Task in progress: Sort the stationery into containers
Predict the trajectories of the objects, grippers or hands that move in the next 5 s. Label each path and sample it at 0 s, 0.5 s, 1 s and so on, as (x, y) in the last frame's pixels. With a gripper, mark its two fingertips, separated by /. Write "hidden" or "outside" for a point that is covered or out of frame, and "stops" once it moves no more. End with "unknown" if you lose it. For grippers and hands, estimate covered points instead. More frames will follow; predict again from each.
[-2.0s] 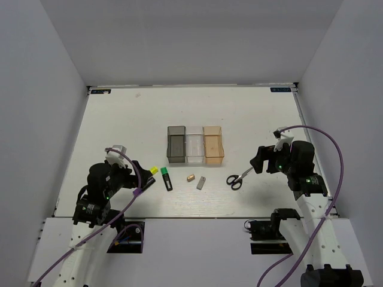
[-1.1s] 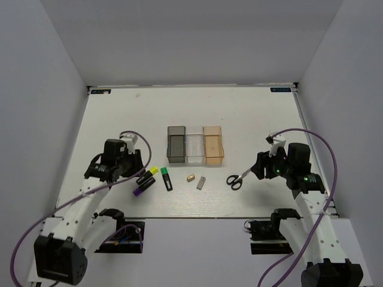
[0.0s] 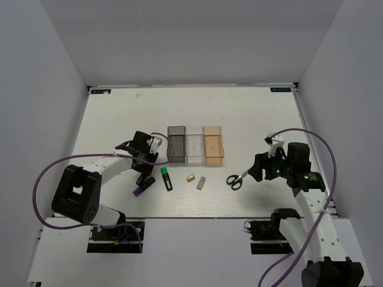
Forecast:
yellow-capped highlighter: (144, 175) (146, 172) (161, 149) (173, 138) (178, 144) (177, 144) (177, 144) (177, 144) hidden hidden (178, 144)
green-capped highlighter: (166, 179) (166, 179) (166, 179) (166, 179) (166, 179) (166, 179) (166, 179) (167, 178) hidden hidden (175, 144)
robot's left gripper: (144, 170)/(150, 173) (142, 170)/(147, 172) (156, 140)/(161, 141) (173, 132)/(179, 132) (174, 133)/(184, 134) (162, 161)/(169, 160) (161, 180)/(170, 179) (164, 178)/(169, 178) (171, 174)/(177, 174) (178, 139)/(184, 139) (170, 139)/(182, 139)

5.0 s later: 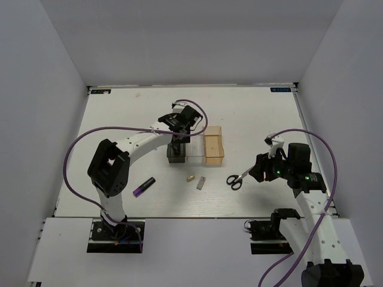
robot's left gripper: (170, 139)/(181, 139) (186, 160)/(190, 162) (162, 182)/(174, 188) (132, 183)/(149, 187) (130, 184)/(147, 188) (129, 185)/(146, 189) (128, 186)/(145, 189) (128, 186)/(145, 189) (128, 186)/(145, 189) (154, 193)/(169, 197) (194, 187)/(205, 185)
robot's right gripper: (249, 172)/(259, 168) (248, 179)/(252, 175) (247, 195)/(245, 181) (241, 191)/(239, 184) (238, 191)/(236, 186) (236, 190)/(235, 188) (236, 190)/(236, 190) (240, 190)/(240, 190) (237, 187)/(237, 187) stops

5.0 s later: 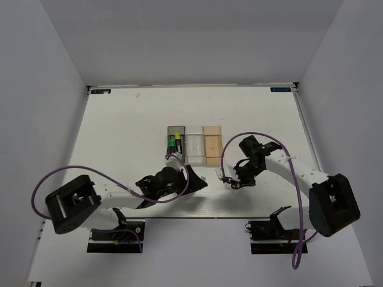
robot's left gripper: (196, 187)/(207, 184) (222, 182)/(229, 177) (218, 183)/(224, 178) (221, 183)/(224, 178) (220, 186)/(224, 182) (221, 185)/(225, 180) (224, 186)/(228, 182) (227, 187)/(230, 183) (229, 189)/(232, 185) stops

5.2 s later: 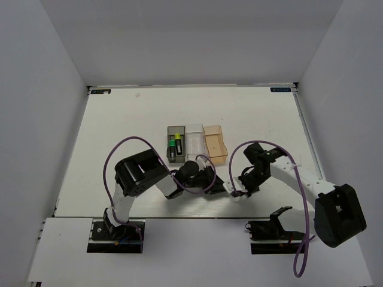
black-handled scissors: (239, 185) (238, 193) (225, 185) (206, 160) (194, 141) (194, 140) (194, 140) (194, 143) (194, 146) stops
robot's left gripper: (230, 189)/(230, 188) (230, 196)/(231, 196) (214, 190)/(216, 190) (190, 154)/(192, 154) (189, 146)/(191, 146) (189, 143)/(191, 143) (189, 141)/(191, 141) (190, 143)/(193, 143) (189, 144)/(197, 145) (156, 159)/(166, 159) (128, 180)/(144, 178)
robot's right gripper: (237, 196)/(237, 196) (243, 203)/(235, 190) (244, 182)/(244, 182) (250, 175)/(250, 175) (253, 170)/(253, 170) (252, 170)/(252, 170) (252, 170)/(253, 170) (252, 171)/(253, 170) (252, 170)/(252, 170) (239, 175)/(239, 175) (229, 164)/(229, 164)

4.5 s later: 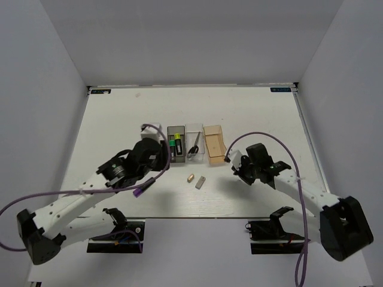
purple-capped highlighter: (144, 187) (144, 187) (144, 187) (144, 187) (145, 187) (145, 187) (146, 188) (145, 188) (148, 183) (168, 155) (178, 141)
robot's left gripper: (160, 157)/(170, 158) (129, 179)/(144, 178) (126, 183)/(142, 181) (127, 184)/(144, 182) (136, 180)/(147, 181) (144, 180)/(152, 181) (147, 180)/(152, 181) (146, 179)/(150, 180) (146, 176)/(151, 177) (172, 141)/(176, 141) (177, 132)/(181, 132)
robot's right gripper: (240, 176)/(240, 176) (229, 165)/(229, 165) (225, 158)/(225, 158) (224, 159)/(224, 159) (225, 170)/(230, 159) (228, 177)/(233, 166) (230, 175)/(234, 165) (230, 175)/(236, 164) (231, 174)/(237, 164) (236, 168)/(236, 167) (237, 168)/(238, 167)

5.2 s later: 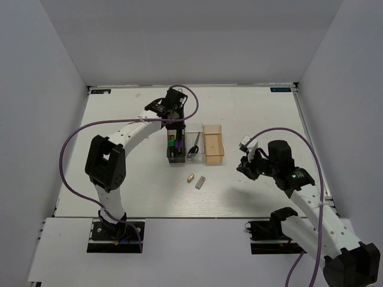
purple-capped highlighter: (180, 136) (182, 145) stops
flat grey eraser: (200, 182) (200, 182) (200, 182) (200, 182) hidden hidden hidden hidden (213, 151) stops
robot's left gripper: (177, 128)/(181, 127) (172, 131)/(180, 131) (161, 167)/(176, 172) (138, 184)/(143, 185) (121, 184)/(133, 183) (121, 184)/(133, 183) (149, 187)/(150, 187) (172, 188)/(182, 193) (182, 182)/(193, 188) (185, 179)/(195, 186) (188, 174)/(196, 179)
robot's right gripper: (237, 168)/(238, 166) (233, 173)/(242, 161) (229, 197)/(227, 185) (210, 189)/(206, 183) (203, 184)/(198, 178) (200, 185)/(198, 183) (204, 184)/(203, 182) (216, 149)/(217, 146) (211, 142)/(216, 135) (214, 141)/(218, 136) (237, 141)/(237, 141)

